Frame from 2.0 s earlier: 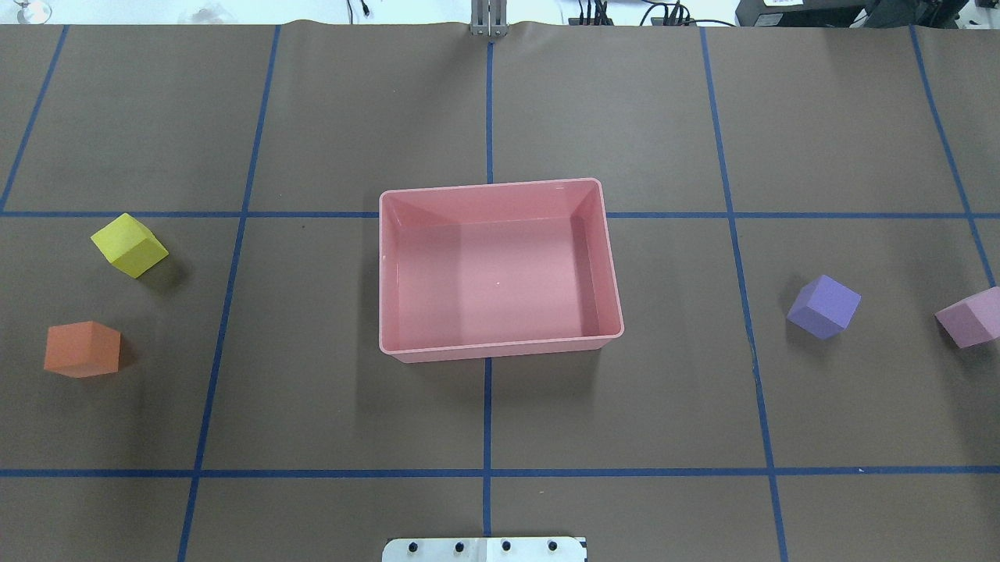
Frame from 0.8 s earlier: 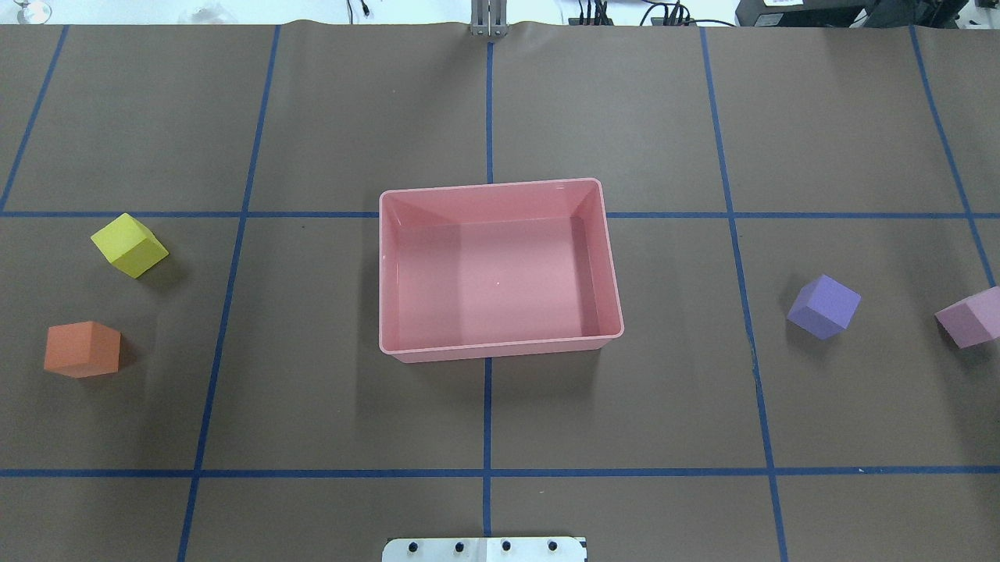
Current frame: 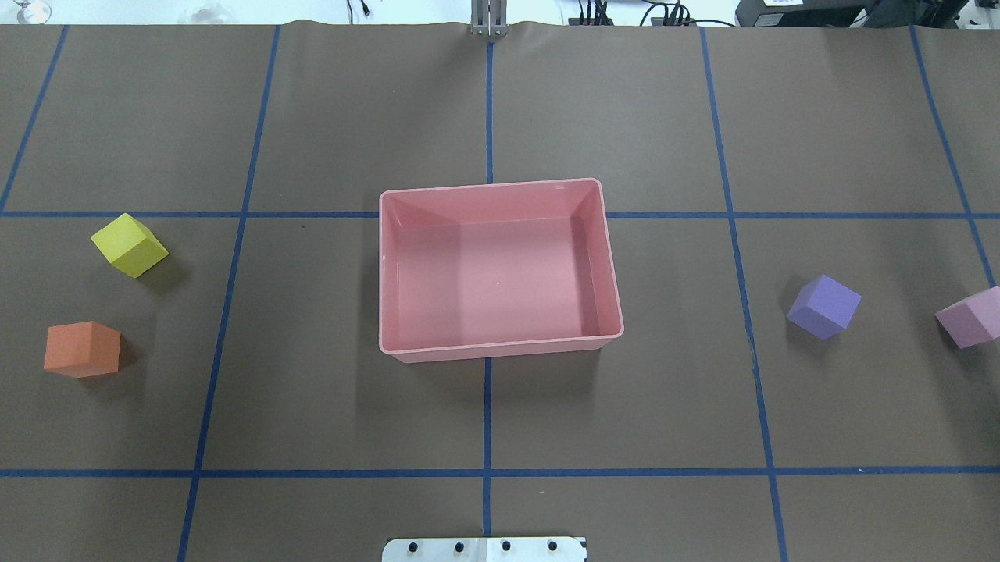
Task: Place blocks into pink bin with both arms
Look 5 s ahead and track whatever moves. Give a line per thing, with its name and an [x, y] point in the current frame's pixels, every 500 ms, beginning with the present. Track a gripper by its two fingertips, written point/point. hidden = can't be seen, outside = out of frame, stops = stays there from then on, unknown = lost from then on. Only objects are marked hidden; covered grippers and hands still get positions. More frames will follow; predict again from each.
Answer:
orange block: [83, 348] [83, 348] [83, 348] [83, 348] [73, 344] [58, 338] [53, 309] [147, 240] [256, 209] [342, 204] [420, 201]
robot's left gripper: outside outside/[47, 283] [29, 322]/[94, 314] [39, 340]/[103, 334] [53, 353]/[105, 349] [39, 346]/[80, 340] [29, 317]/[70, 308] [124, 246]/[166, 229] [293, 204]/[335, 177] [377, 203]/[419, 177] [397, 205]/[438, 180]
robot's right gripper: outside outside outside outside outside outside [985, 203]/outside [880, 229]/[937, 243] [832, 253]/[889, 275] [818, 283]/[875, 303] [805, 305]/[862, 322]

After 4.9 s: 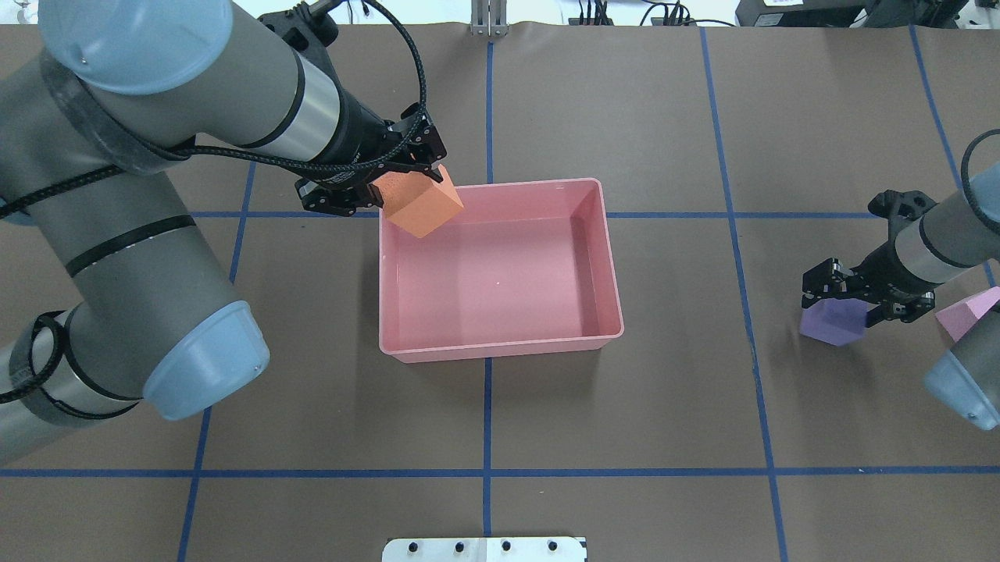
orange block: [419, 200] [429, 213] [449, 226] [504, 247] [476, 302] [467, 315] stops
purple block: [834, 315] [832, 318] [832, 309] [866, 255] [904, 180] [811, 170] [678, 181] [594, 197] [557, 218] [530, 233] [530, 228]
robot's left gripper: [395, 203]/[437, 178] [406, 217]/[447, 194] [434, 233]/[475, 209] [489, 252]/[527, 229] [483, 279]/[540, 247] [440, 239]/[505, 209] [287, 157]/[358, 138] [124, 123]/[198, 120] [32, 159]/[108, 155] [11, 181]/[83, 165] [75, 220]/[136, 196]
robot's right gripper: [806, 303]/[863, 320] [806, 310]/[854, 324] [814, 295]/[851, 306] [856, 228]/[891, 245] [895, 160]/[926, 183] [840, 117]/[871, 141] [668, 138]/[703, 159] [541, 211]/[580, 224] [510, 230]/[548, 240] [511, 224]/[555, 235] [505, 217]/[564, 232]

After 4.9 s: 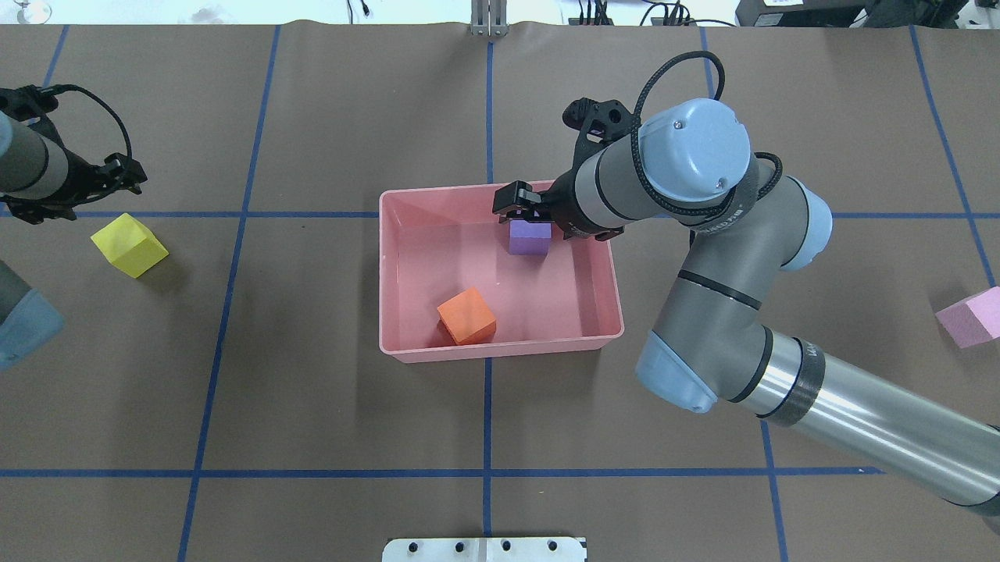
yellow block: [130, 245] [130, 246] [131, 249] [134, 243] [149, 198] [174, 150] [275, 150] [368, 157] [420, 169] [472, 182] [517, 198]
robot's left gripper: [71, 216]/[133, 192] [81, 245]/[141, 221] [93, 260]/[151, 236] [106, 255]/[145, 238] [104, 213]/[139, 195] [150, 154]/[187, 133] [258, 133]/[293, 106] [349, 164]/[384, 137] [405, 172]/[438, 145] [432, 179]/[466, 152] [499, 203]/[529, 173]
robot's right gripper: [505, 218]/[564, 233] [509, 205]/[568, 221] [524, 175]/[583, 193] [591, 114]/[649, 132] [771, 69]/[826, 83] [900, 149]/[953, 141] [957, 226]/outside [967, 265]/outside [956, 297]/outside [968, 324]/outside [976, 329]/outside

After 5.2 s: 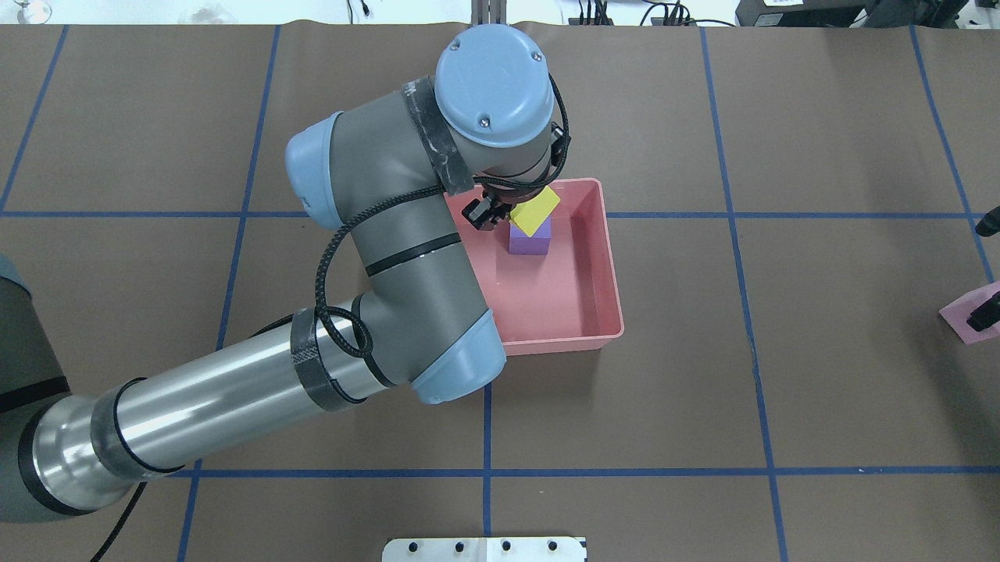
yellow block: [533, 209] [572, 305] [577, 317] stops
pink block: [977, 312] [995, 269] [974, 203] [856, 165] [706, 139] [615, 184] [542, 251] [521, 304] stops
robot's left gripper: [509, 219]/[540, 190] [517, 259]/[570, 214] [444, 217]/[507, 178] [256, 167]/[332, 153] [116, 154]/[197, 161] [33, 181]/[107, 196] outside/[58, 212] outside outside outside outside
robot's right gripper: [977, 323]/outside [996, 284]/outside [975, 208]/outside [842, 120]/[876, 126] [644, 133]/[683, 147] [532, 196]/[574, 208] [509, 209]/[558, 223] [593, 162]/[654, 179] [814, 135]/[870, 140] outside outside

